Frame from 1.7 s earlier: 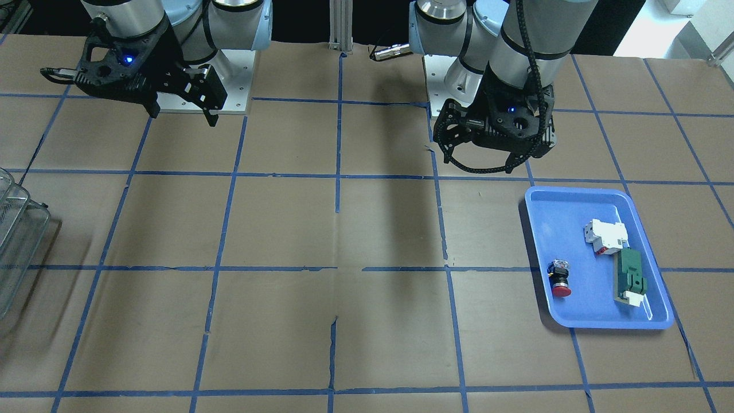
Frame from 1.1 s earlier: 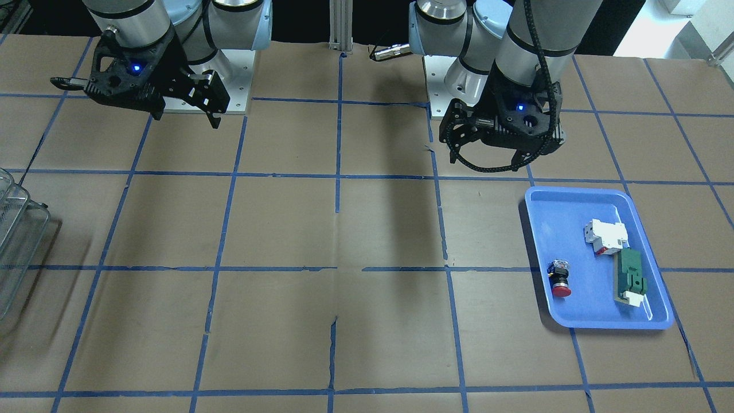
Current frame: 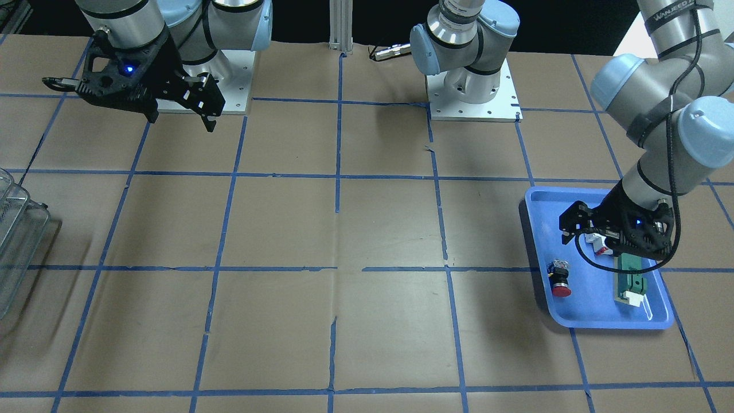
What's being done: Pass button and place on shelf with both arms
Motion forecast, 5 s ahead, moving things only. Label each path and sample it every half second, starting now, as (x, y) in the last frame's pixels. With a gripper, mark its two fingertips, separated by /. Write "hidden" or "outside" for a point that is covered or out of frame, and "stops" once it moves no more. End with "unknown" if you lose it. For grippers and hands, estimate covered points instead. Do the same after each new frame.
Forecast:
red push button: (559, 278) (559, 278) (559, 278) (559, 278) (559, 280) (559, 283) (539, 278) (442, 242) (344, 207) (297, 187) (272, 174)
robot's left gripper: (610, 253)/(564, 242) (592, 266)/(551, 255) (587, 270)/(548, 260) (582, 274)/(547, 265) (573, 275)/(556, 271) (588, 283)/(571, 273) (562, 292)/(548, 278) (456, 286)/(448, 267) (347, 237)/(345, 217) (304, 202)/(305, 182) (284, 201)/(284, 182)
robot's right gripper: (210, 127)/(156, 119) (209, 129)/(156, 120) (210, 129)/(156, 120) (210, 129)/(157, 120) (210, 129)/(157, 120) (210, 129)/(157, 121) (191, 136)/(142, 123) (200, 156)/(172, 135) (232, 174)/(223, 145) (221, 186)/(224, 151) (222, 185)/(228, 147)

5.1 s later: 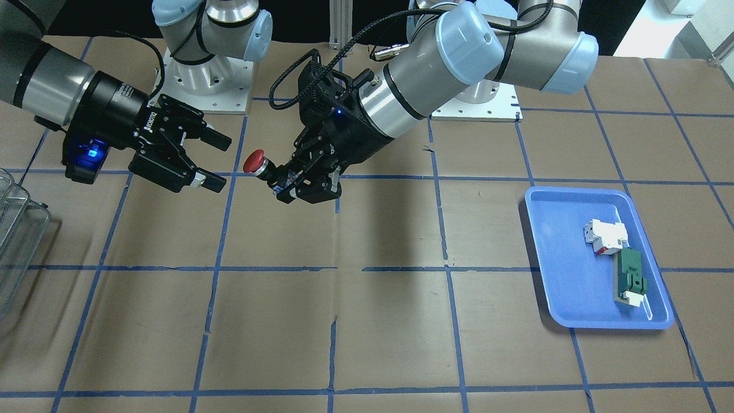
red push button: (266, 171) (263, 170) (261, 169) (258, 168) (259, 168) (259, 169) (259, 168) (258, 168) (251, 171) (223, 183) (196, 196)
robot's left gripper: (280, 200)/(280, 180) (272, 197)/(272, 176) (271, 196)/(271, 176) (271, 196)/(271, 176) (272, 197)/(271, 176) (272, 197)/(270, 176) (270, 195)/(269, 174) (270, 195)/(268, 174) (269, 194)/(268, 173) (276, 205)/(272, 158) (301, 217)/(290, 169)
robot's right gripper: (224, 185)/(230, 146) (229, 192)/(237, 152) (236, 196)/(244, 155) (248, 195)/(254, 156) (261, 190)/(264, 157) (271, 182)/(272, 162) (271, 180)/(273, 161) (270, 179)/(272, 162) (269, 179)/(271, 162) (269, 177)/(270, 162) (250, 185)/(252, 171)

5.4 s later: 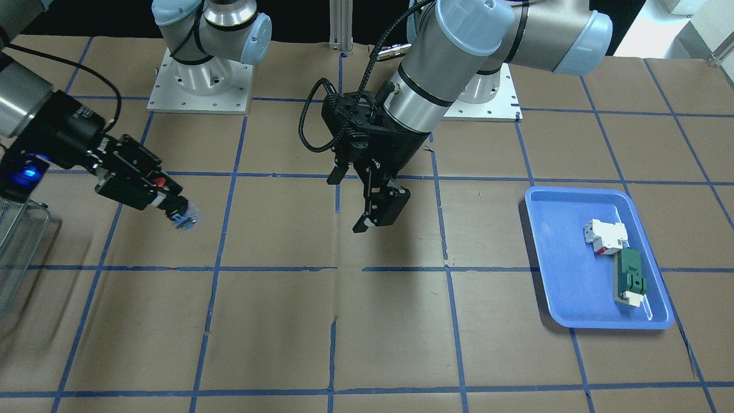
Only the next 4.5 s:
robot's left gripper: (357, 231)/(333, 187) (462, 219)/(420, 185) (525, 194)/(472, 178) (528, 180)/(475, 168) (535, 172)/(480, 165) (533, 170)/(478, 168) (532, 167)/(477, 166) (537, 164)/(482, 164) stops
robot's right gripper: (180, 206)/(181, 195) (36, 202)/(26, 196) outside outside outside outside outside (90, 158)/(38, 146) (191, 142)/(136, 140) (205, 122)/(151, 119)

